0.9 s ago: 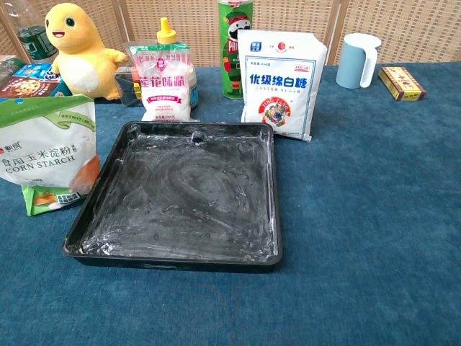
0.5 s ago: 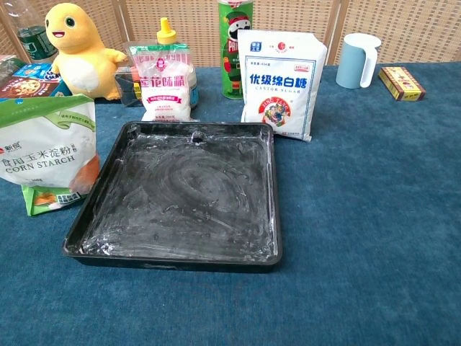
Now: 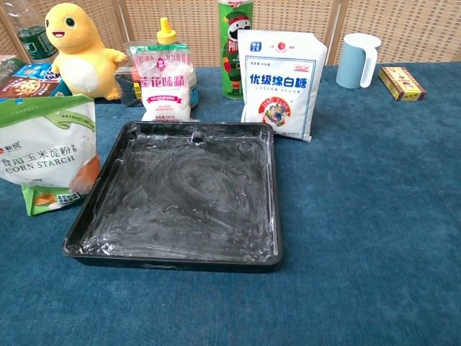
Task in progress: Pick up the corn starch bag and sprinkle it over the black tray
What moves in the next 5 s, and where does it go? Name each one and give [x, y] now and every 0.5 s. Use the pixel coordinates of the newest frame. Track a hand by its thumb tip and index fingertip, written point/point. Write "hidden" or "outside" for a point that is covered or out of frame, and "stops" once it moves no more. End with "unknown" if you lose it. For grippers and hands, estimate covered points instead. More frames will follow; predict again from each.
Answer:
white and green corn starch bag: [49, 150] [50, 152] [55, 159] [69, 154] [66, 138] [86, 125] [115, 133] [127, 136] [81, 120] [74, 133] [81, 157]
five-fingered robot hand: outside [48, 216]/[22, 151] [63, 198]/[42, 148] [56, 173]/[55, 140] [39, 146]/[45, 112] [46, 115]/[61, 86] [77, 100]/[96, 81] [84, 101]/[105, 81] [58, 128]/[59, 94] [55, 153]/[49, 124] [49, 169]/[39, 97]

